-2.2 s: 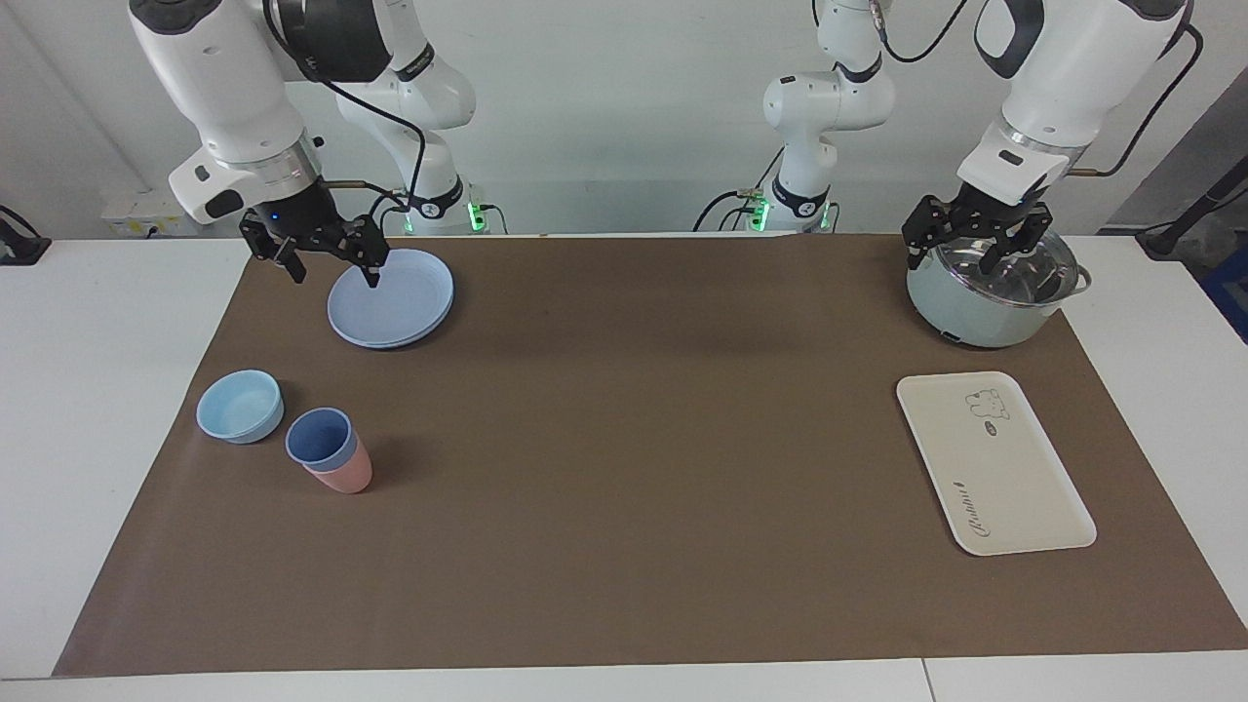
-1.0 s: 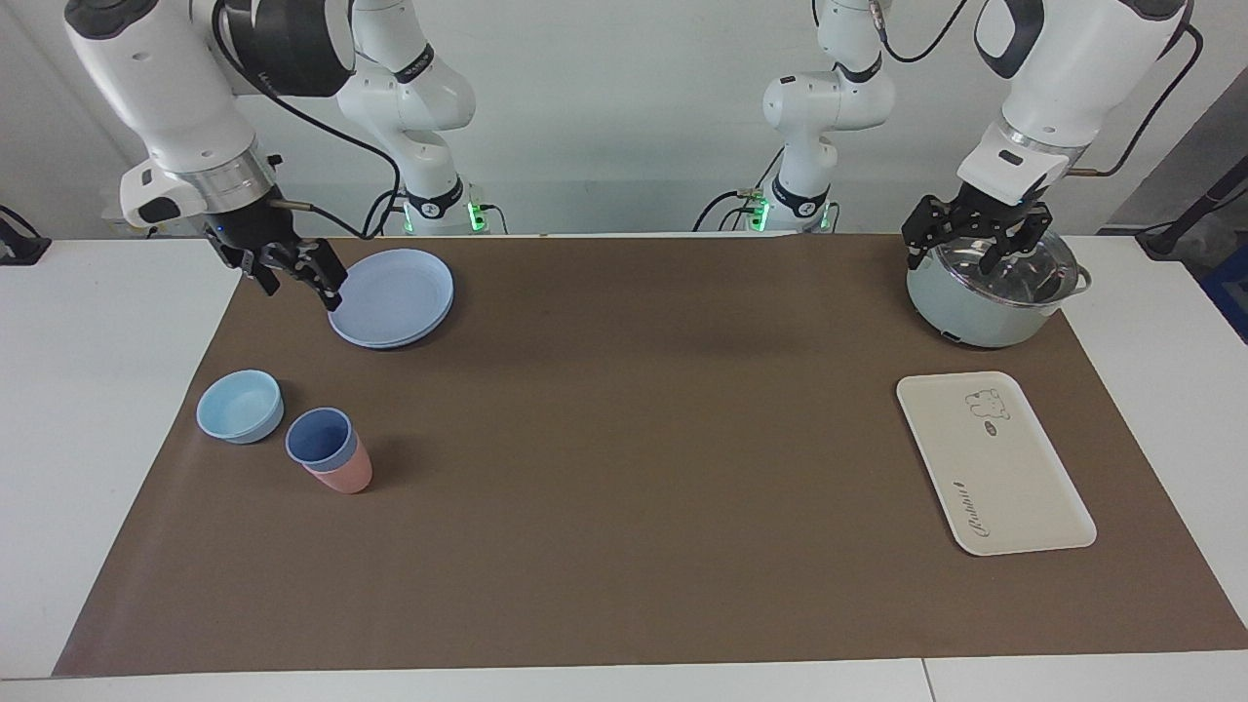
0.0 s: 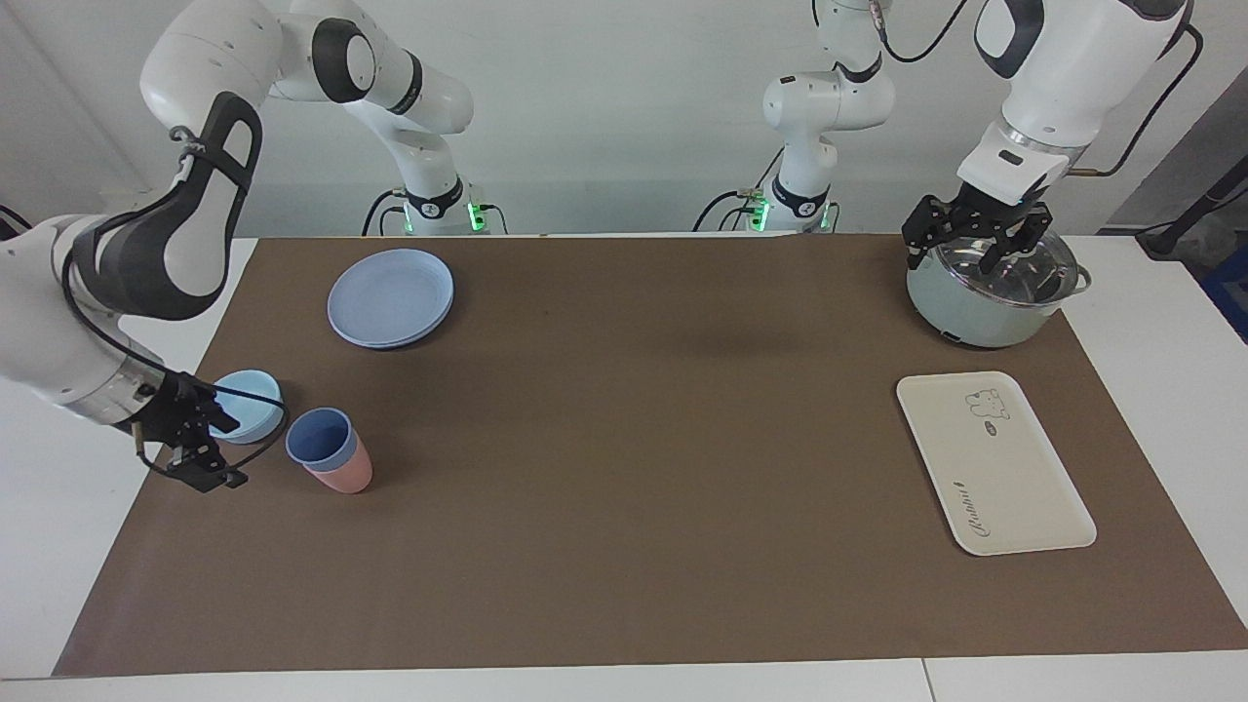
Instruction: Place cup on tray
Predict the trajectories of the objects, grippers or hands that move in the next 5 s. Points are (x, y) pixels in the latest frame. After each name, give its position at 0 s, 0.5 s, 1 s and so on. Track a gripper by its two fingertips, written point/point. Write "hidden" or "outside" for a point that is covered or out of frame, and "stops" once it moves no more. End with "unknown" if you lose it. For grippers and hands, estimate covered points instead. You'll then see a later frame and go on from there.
blue cup: (328, 447) (328, 447) (328, 447) (349, 437) (426, 407) (518, 381) (613, 359) (655, 347) stops
pink cup: (337, 460) (337, 460) (337, 460) (353, 454) (428, 425) (518, 402) (608, 383) (650, 373) stops
robot's left gripper: (917, 264)/(984, 268) (917, 264)/(984, 268) (917, 264)/(984, 268) (917, 264)/(984, 268) (917, 264)/(984, 268) (917, 264)/(984, 268) (916, 263)/(984, 267) (872, 274)/(934, 278) (729, 310)/(784, 314) (688, 316)/(739, 322) (676, 341)/(695, 343)
robot's right gripper: (235, 432)/(241, 482) (280, 460)/(283, 510) (326, 449)/(327, 497) (358, 441)/(357, 482) (419, 421)/(424, 459) (517, 384)/(527, 423) (612, 371)/(616, 412) (647, 358)/(650, 399) stops

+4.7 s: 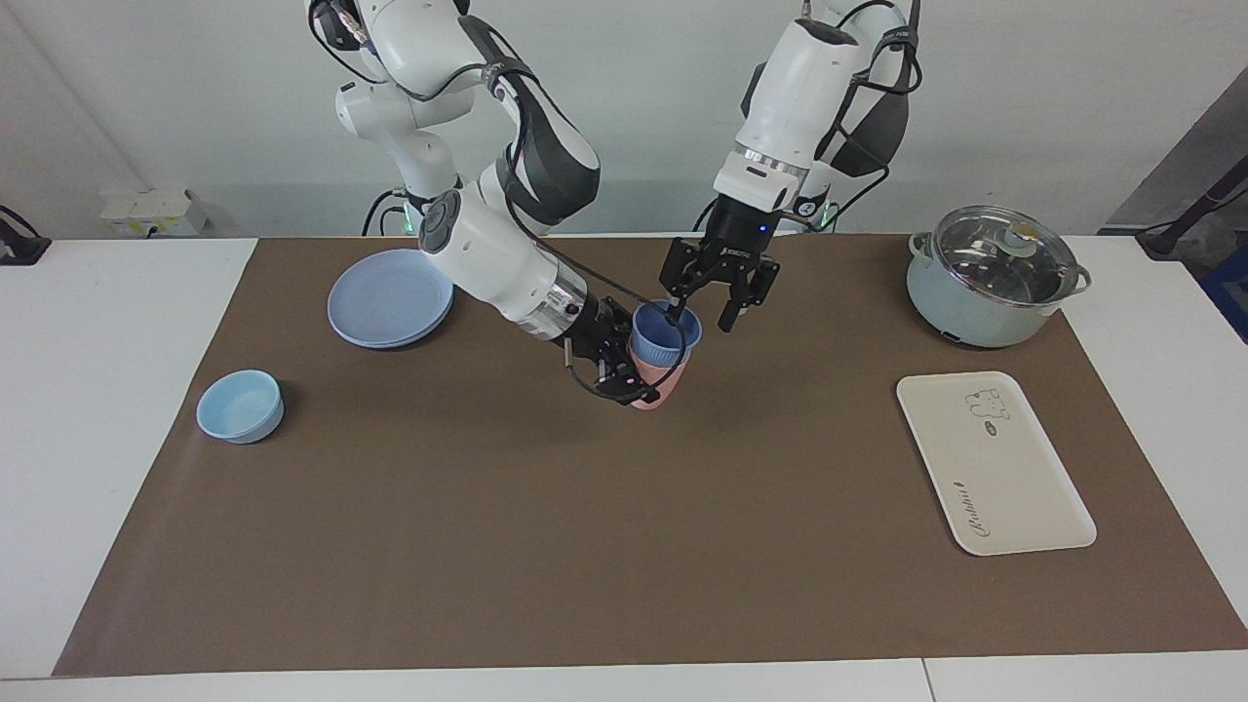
blue cup: (661, 347) (661, 344) (718, 310) (855, 327) (1005, 375) (1041, 427) (1007, 433) stops
pink cup: (655, 371) (652, 373) (634, 378) (545, 404) (433, 435) (376, 455) (371, 460) stops
robot's left gripper: (673, 322)/(722, 329) (688, 343)/(693, 343) (723, 305)/(726, 305) (887, 315)/(890, 314) (1050, 359)/(1051, 358) (1064, 421)/(1066, 420) (1033, 427)/(1042, 424) (1015, 388)/(1068, 386) (932, 334)/(994, 344) (876, 318)/(938, 324) (897, 264)/(962, 266)
robot's right gripper: (651, 357)/(655, 397) (649, 358)/(653, 399) (640, 365)/(642, 406) (556, 399)/(549, 443) (436, 424)/(422, 468) (393, 443)/(379, 485) (388, 448)/(371, 492) (338, 451)/(316, 498) (270, 444)/(284, 480) (271, 383)/(320, 398) (281, 328)/(342, 336)

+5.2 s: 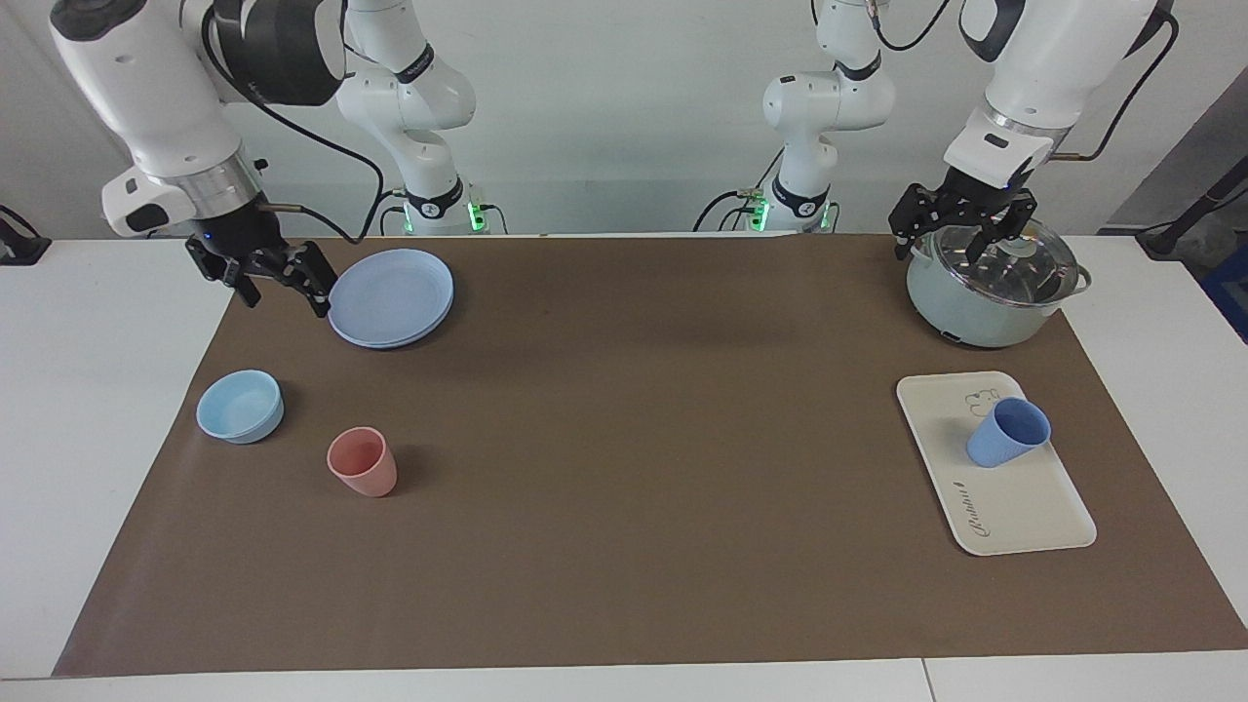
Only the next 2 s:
robot's left gripper: (904, 255)/(970, 257) (922, 257)/(990, 260) (918, 273)/(987, 277) stops
robot's right gripper: (258, 303)/(323, 312) (246, 276)/(314, 285) (254, 269)/(321, 278) (260, 268)/(330, 273) (259, 267)/(329, 270)

